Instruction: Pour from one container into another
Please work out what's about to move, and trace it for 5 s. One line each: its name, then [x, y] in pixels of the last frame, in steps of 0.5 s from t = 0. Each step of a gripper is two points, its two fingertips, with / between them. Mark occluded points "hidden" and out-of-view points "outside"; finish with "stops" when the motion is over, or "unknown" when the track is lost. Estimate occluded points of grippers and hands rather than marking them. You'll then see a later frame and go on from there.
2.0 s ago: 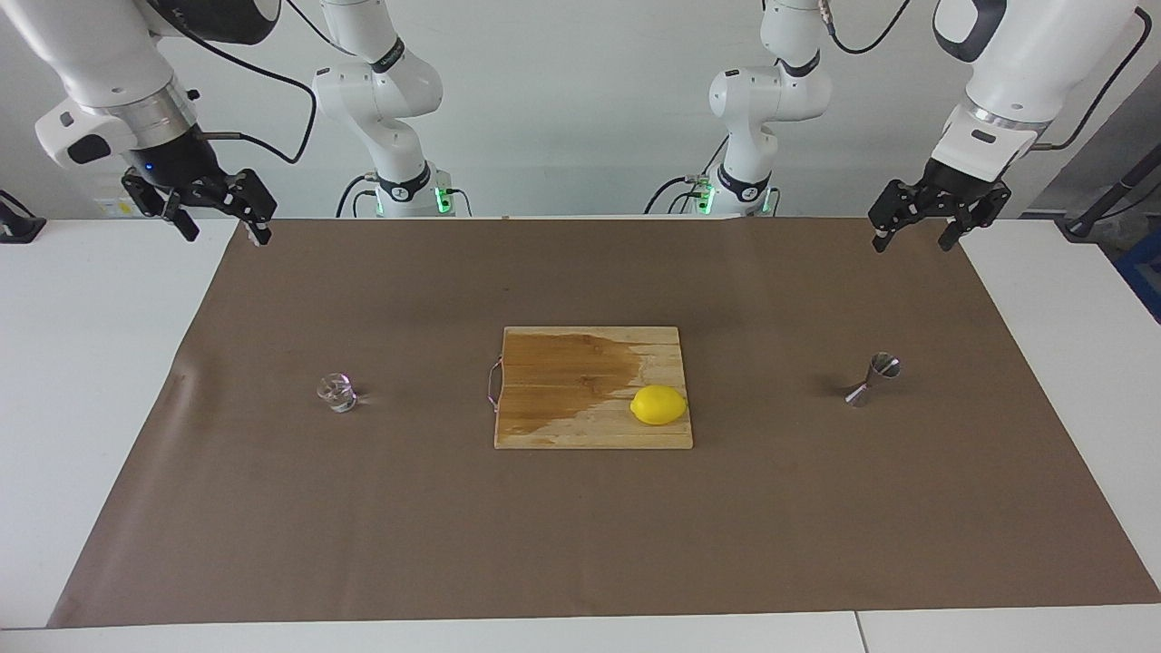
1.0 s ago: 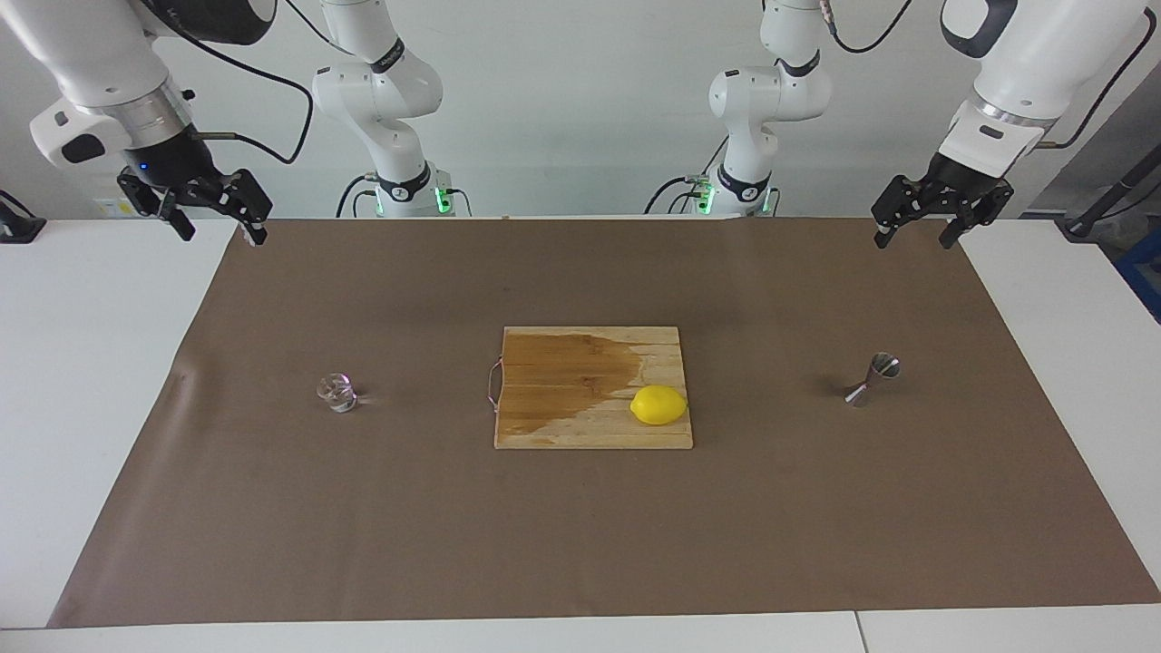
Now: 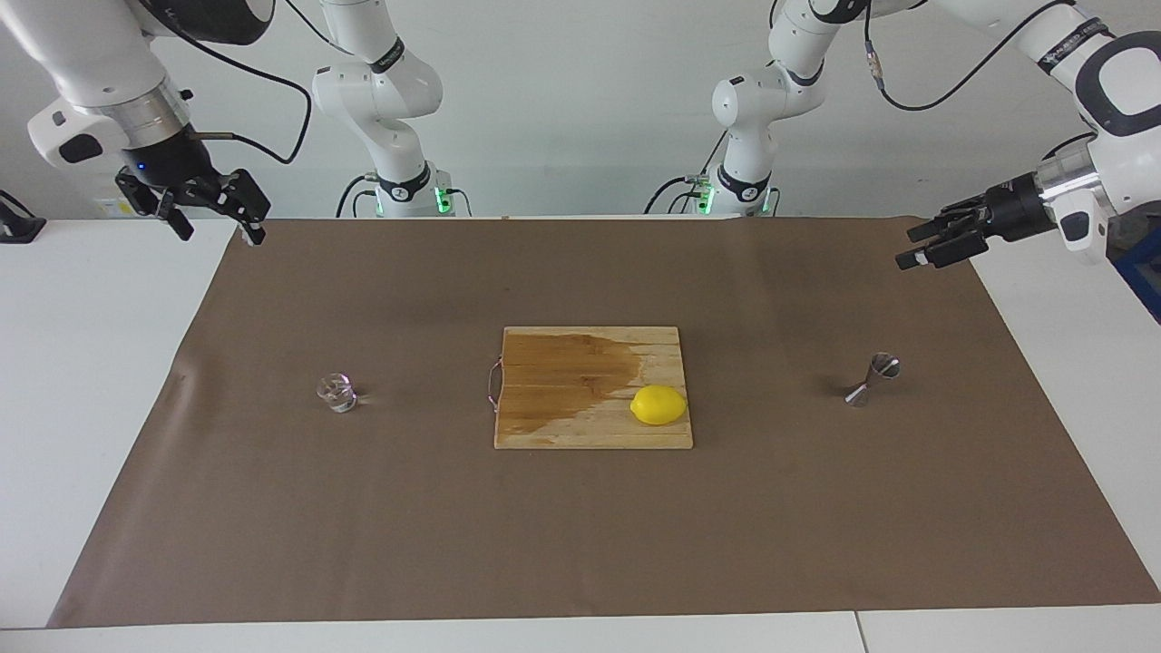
robot's left gripper: [903, 263]/[912, 238] [925, 278]/[917, 242] [920, 314]/[912, 274] [929, 334]/[918, 290] [938, 345]/[925, 299] [934, 361]/[919, 315] [927, 367]/[912, 321] [918, 384]/[902, 338] [911, 389]/[895, 343] [903, 398]/[886, 354] [891, 396]/[876, 352]

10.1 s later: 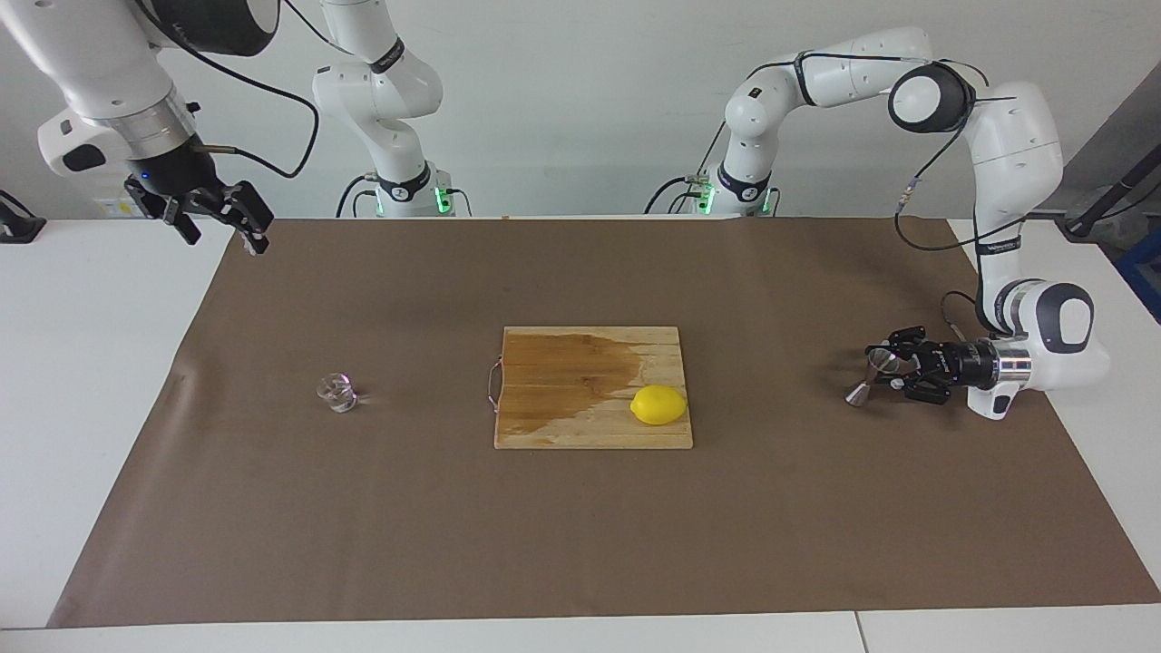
metal jigger: [871, 377] [869, 377] [871, 375] [867, 373] [831, 367] [774, 361] [722, 348] [664, 332] [623, 339] [604, 346] [594, 350]
robot's left gripper: [879, 379]/[870, 353] [878, 378]/[870, 354] [879, 377]/[871, 355] [881, 375]/[874, 352] [841, 362]/[836, 339] [781, 362]/[779, 338] [723, 349]/[723, 325] [660, 332]/[662, 308] [615, 343]/[616, 318] [604, 351]/[603, 327] [592, 353]/[591, 330]

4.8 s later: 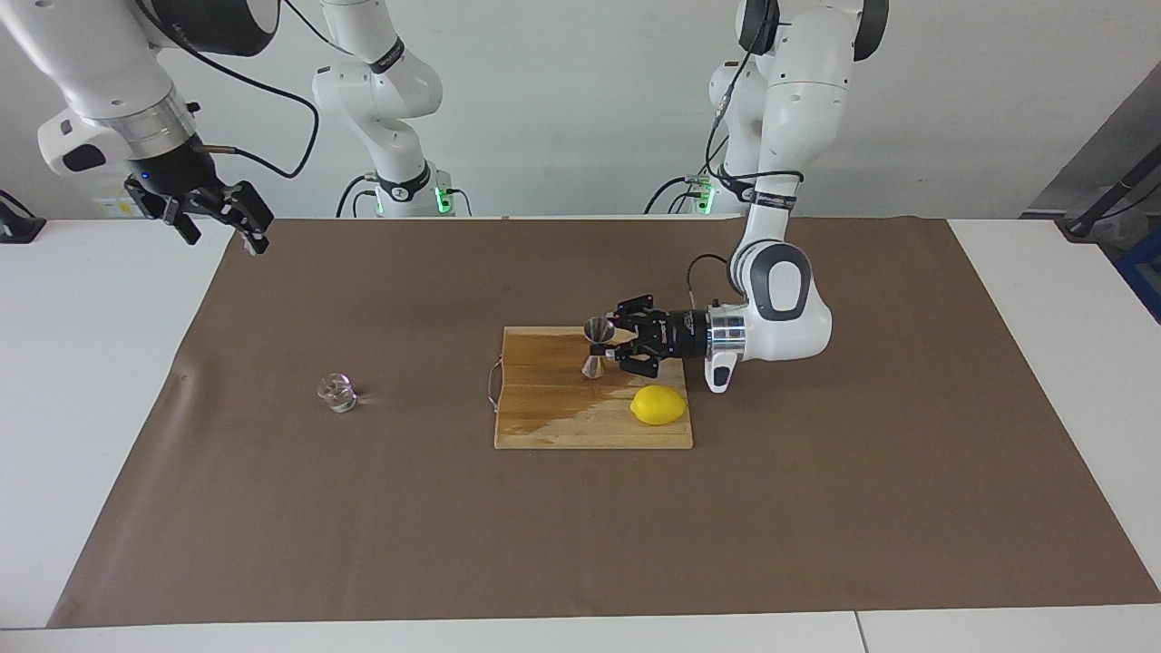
robot's left gripper: [593, 349]/[593, 326] [590, 357]/[589, 334] [589, 362]/[589, 339] [590, 368]/[589, 346] [591, 374]/[590, 341] [596, 381]/[594, 336] [599, 379]/[597, 333] [604, 368]/[603, 321] [675, 364]/[671, 311] [780, 364]/[774, 316] [839, 343]/[853, 315]
robot's right gripper: [196, 239]/[260, 247] [196, 239]/[260, 247] [196, 239]/[260, 247] [196, 239]/[260, 247] [196, 239]/[260, 247] [196, 239]/[260, 247] [199, 240]/[263, 248] [192, 249]/[259, 253] [212, 315]/[277, 293] [216, 346]/[270, 305] [237, 375]/[274, 329]

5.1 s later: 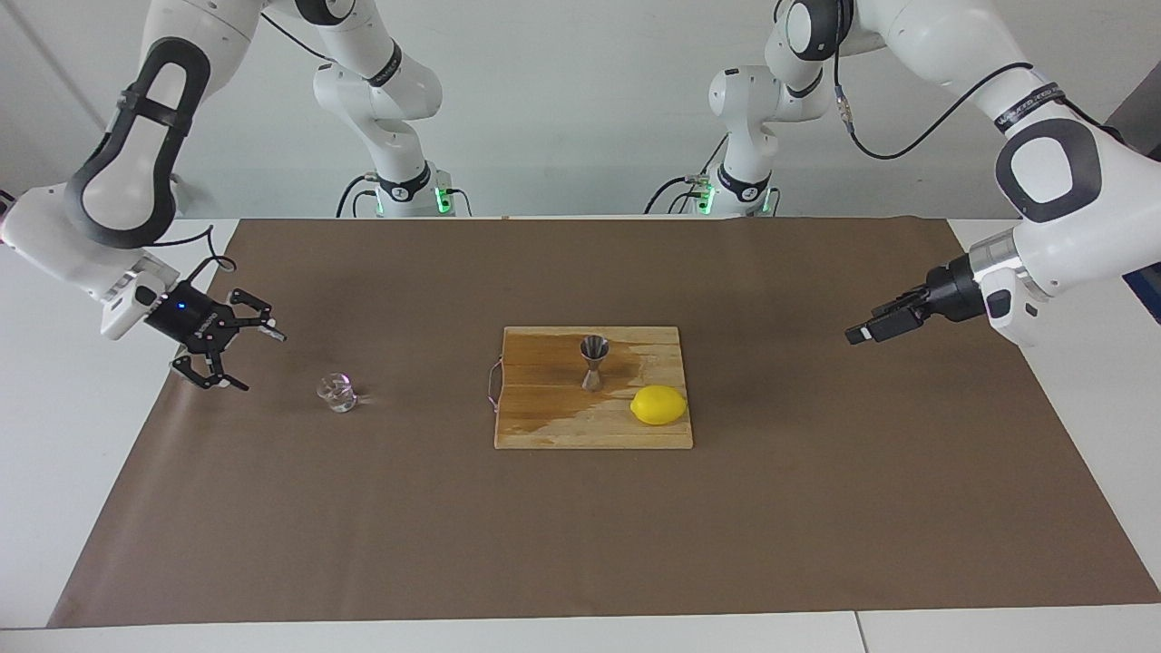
small clear glass: [336, 392] [336, 392] [336, 392] [336, 392] [336, 392] [336, 392] [336, 392] [334, 394] [338, 384] [370, 363] [439, 345]
robot's left gripper: [854, 336]/[878, 317] [876, 297]/[927, 293] [882, 259]/[939, 257] [884, 228]/[940, 228] [859, 235]/[915, 236] [843, 233]/[897, 233] [834, 239]/[885, 238] [859, 251]/[913, 248] stops
robot's right gripper: [249, 388]/[283, 342] [281, 399]/[307, 354] [297, 416]/[322, 371] [313, 414]/[334, 369] [327, 413]/[346, 367] [330, 412]/[348, 371] [334, 409]/[347, 378] [330, 411]/[342, 386] [336, 402]/[348, 377] [373, 375]/[385, 348] [458, 363]/[466, 336]

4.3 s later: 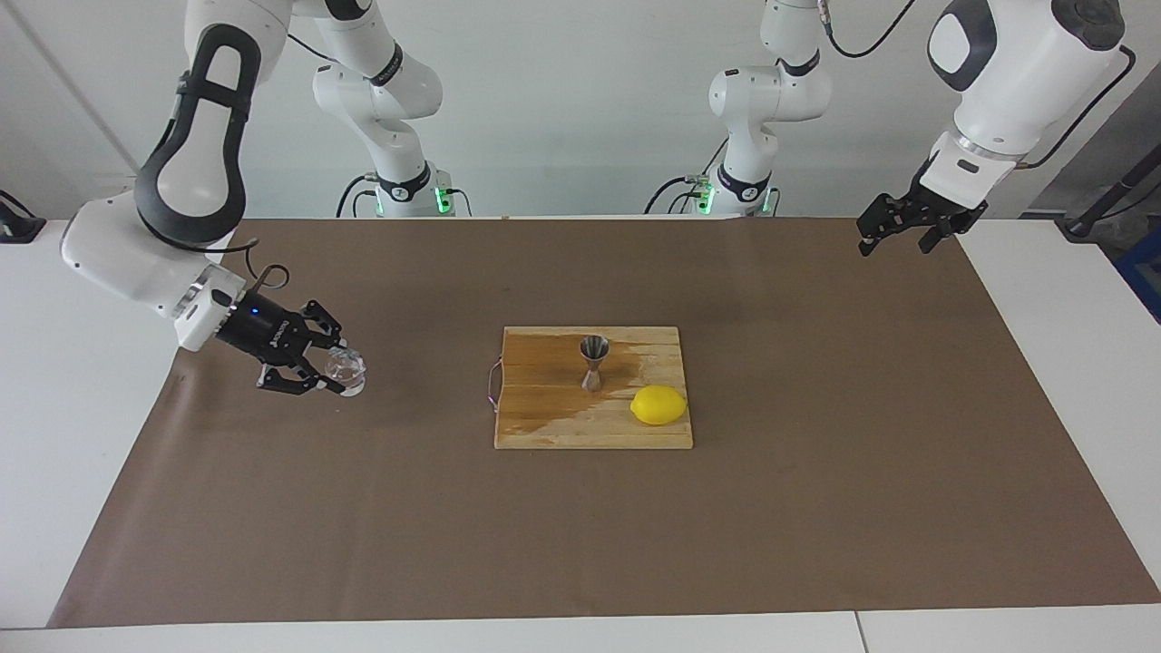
small clear glass: [345, 370] [413, 352] [482, 334] [539, 316] [558, 306] [566, 304] [564, 305] [577, 315] [579, 320] stops
robot's left gripper: [868, 251]/[924, 248] [867, 251]/[923, 248] [867, 242]/[922, 239] [884, 246]/[942, 244] [895, 249]/[954, 246] stops
robot's right gripper: [346, 388]/[359, 362] [425, 364]/[434, 337] [498, 355]/[506, 328] [541, 338]/[545, 312] [556, 328]/[559, 302] [566, 322]/[569, 298] [559, 326]/[563, 303] [570, 335]/[575, 312] stops

